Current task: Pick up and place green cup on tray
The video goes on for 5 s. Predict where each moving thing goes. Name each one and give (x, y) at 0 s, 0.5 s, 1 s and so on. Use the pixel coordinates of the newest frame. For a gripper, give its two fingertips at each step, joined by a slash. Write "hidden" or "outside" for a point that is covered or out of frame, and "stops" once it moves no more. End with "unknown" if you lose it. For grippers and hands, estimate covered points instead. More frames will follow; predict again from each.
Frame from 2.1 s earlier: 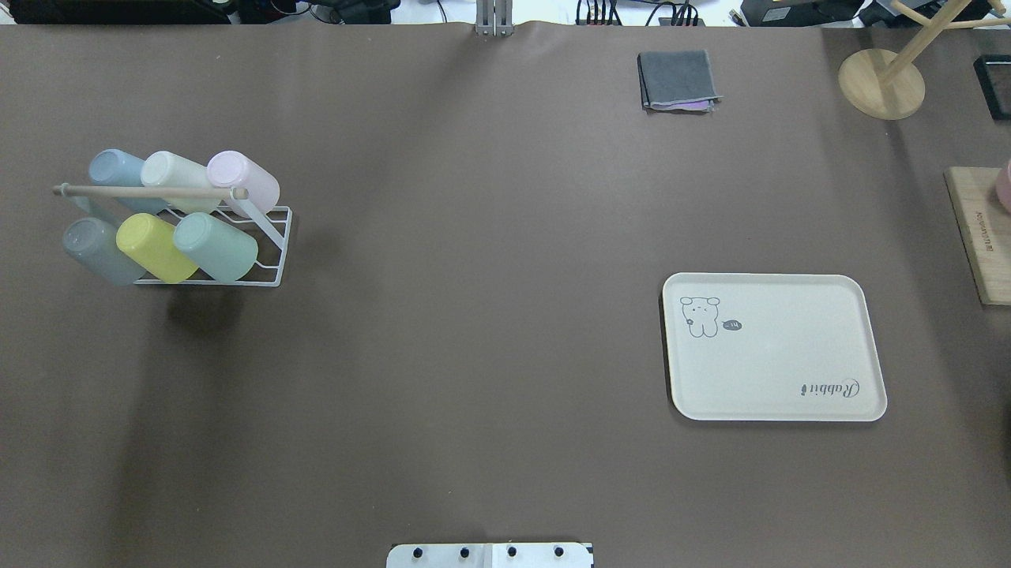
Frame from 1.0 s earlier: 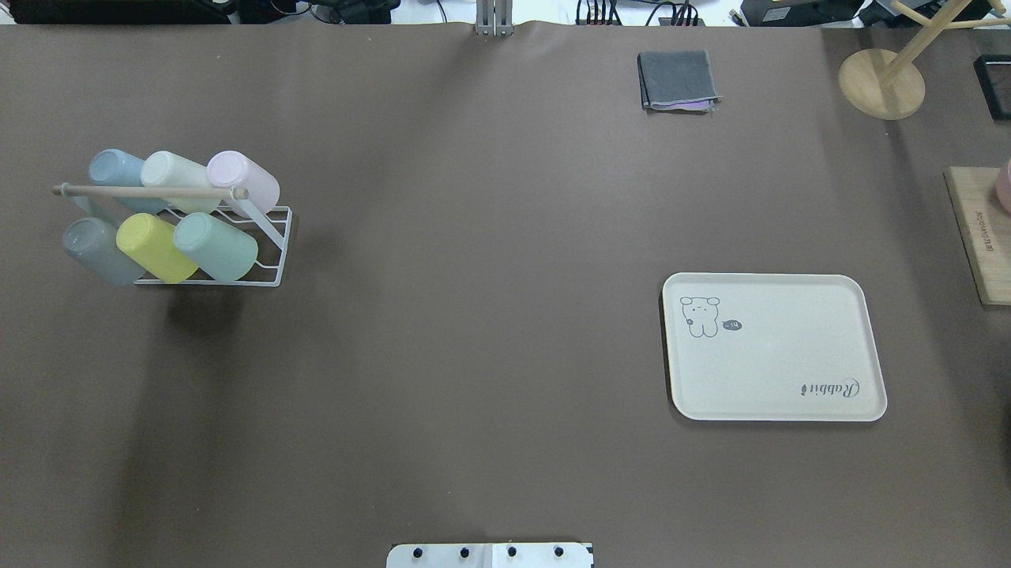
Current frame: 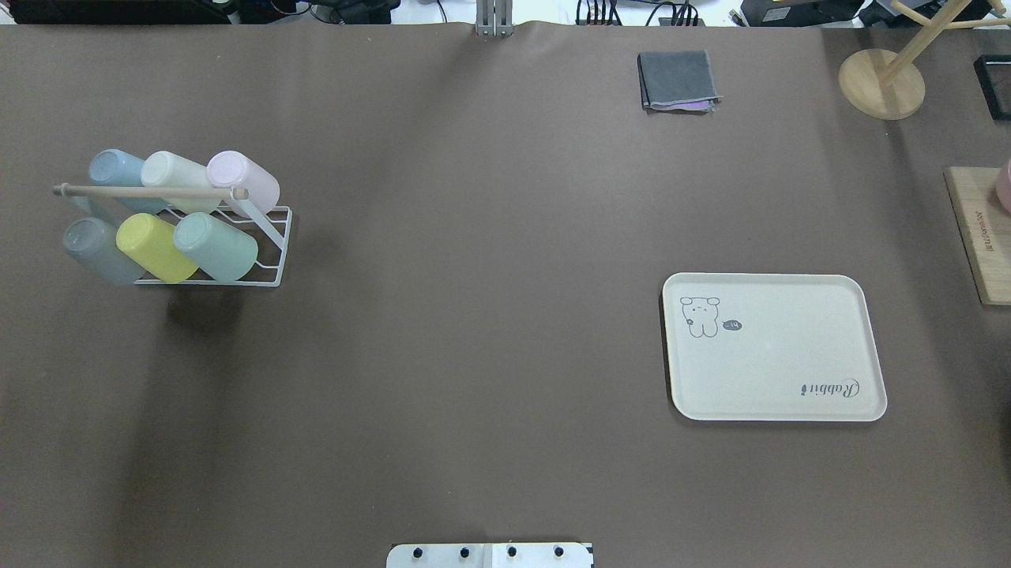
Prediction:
robot's left gripper: outside outside outside outside/(57, 189) (134, 165)/(188, 217) (217, 233)/(243, 301) (229, 239)/(215, 311) (241, 239)/(208, 303) (246, 235)/(205, 293) (250, 244)/(207, 298) (248, 234)/(205, 285)
robot's right gripper: outside outside outside (959, 195)/outside (890, 246)/(948, 253) (884, 293)/(941, 295) (870, 316)/(925, 317) (851, 336)/(906, 338) (852, 342)/(898, 344) (856, 343)/(894, 345) (859, 344)/(890, 345)

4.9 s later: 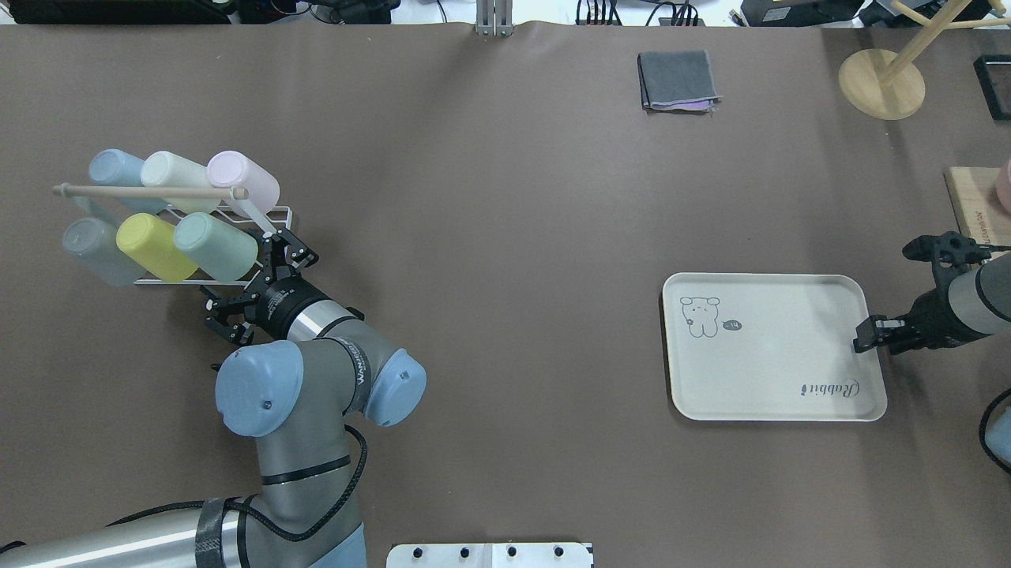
green cup: (215, 248) (215, 248) (215, 247) (214, 245) (213, 243) (211, 242) (209, 242) (203, 240) (188, 236) (190, 227) (227, 220)
white rabbit tray: (774, 347) (774, 347) (768, 334) (747, 294) (726, 253) (651, 248) (562, 252) (495, 260) (492, 274) (502, 266) (517, 238)
robot's left gripper: (247, 237)/(205, 288) (250, 230)/(207, 278) (247, 220)/(201, 264) (244, 217)/(196, 259) (235, 220)/(188, 262) (224, 222)/(184, 259) (220, 223)/(185, 256) (216, 220)/(181, 253) (198, 216)/(160, 251) (197, 202)/(156, 240) (232, 194)/(199, 239)
robot's right gripper: (859, 344)/(891, 345) (864, 344)/(879, 344) (868, 341)/(872, 341) (873, 298)/(876, 298) (848, 260)/(850, 260) (744, 204)/(747, 205) (638, 237)/(641, 238) (593, 267)/(596, 267) (590, 272)/(593, 273) (606, 257)/(609, 257) (610, 229)/(613, 229)

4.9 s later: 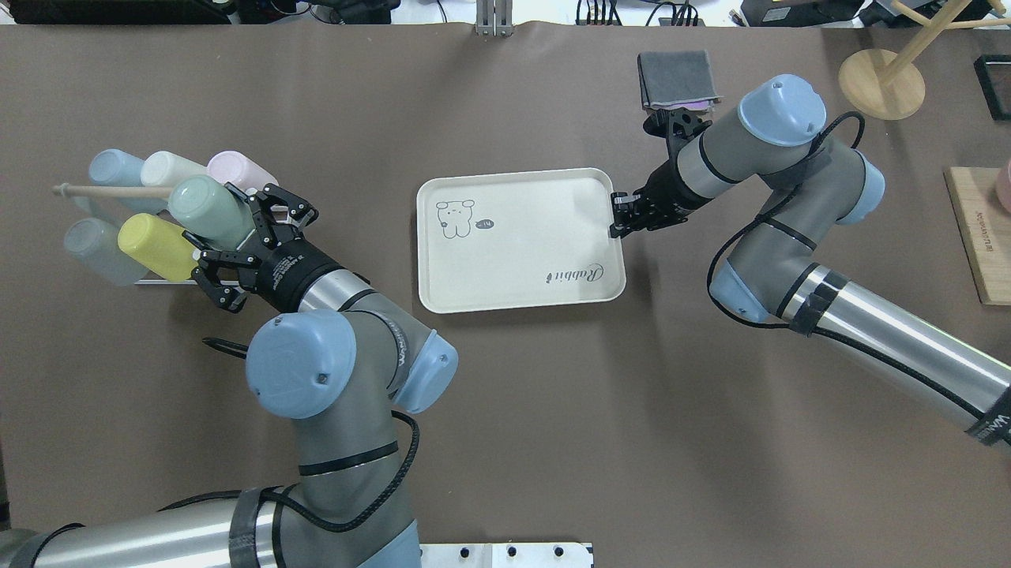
green cup: (213, 215) (290, 243) hidden hidden (468, 161) (499, 142) (511, 149) (508, 168) (499, 176) (490, 183) (486, 192)
white rabbit tray: (520, 240) (504, 227) (494, 220) stops
robot's left gripper: (223, 192)/(186, 235) (282, 221)/(278, 272) (329, 241)/(354, 281) (372, 231)/(413, 253) (427, 181)/(472, 189) (479, 142)/(524, 147) (489, 158)/(532, 168) (480, 177)/(522, 182) (468, 187)/(509, 190) (463, 192)/(503, 194) (466, 199)/(505, 200)
robot's right gripper: (613, 232)/(616, 232) (594, 218)/(597, 218) (587, 214)/(589, 214) (584, 212)/(587, 212) (574, 201)/(604, 205) (607, 160)/(655, 169) (709, 131)/(762, 133) (868, 111)/(933, 88) outside outside outside

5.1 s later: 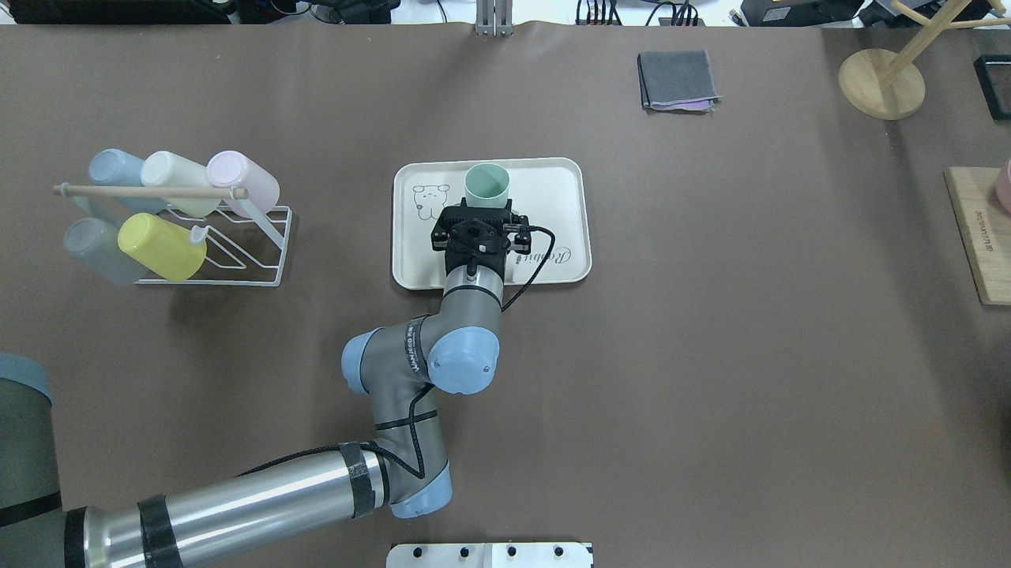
robot's left gripper: (466, 199)/(506, 201) (467, 209)/(508, 211) (459, 218)/(514, 220) (460, 224)/(516, 227) (456, 218)/(515, 220) (416, 180)/(479, 189) (283, 100)/(345, 112) (50, 89)/(119, 102) outside outside outside

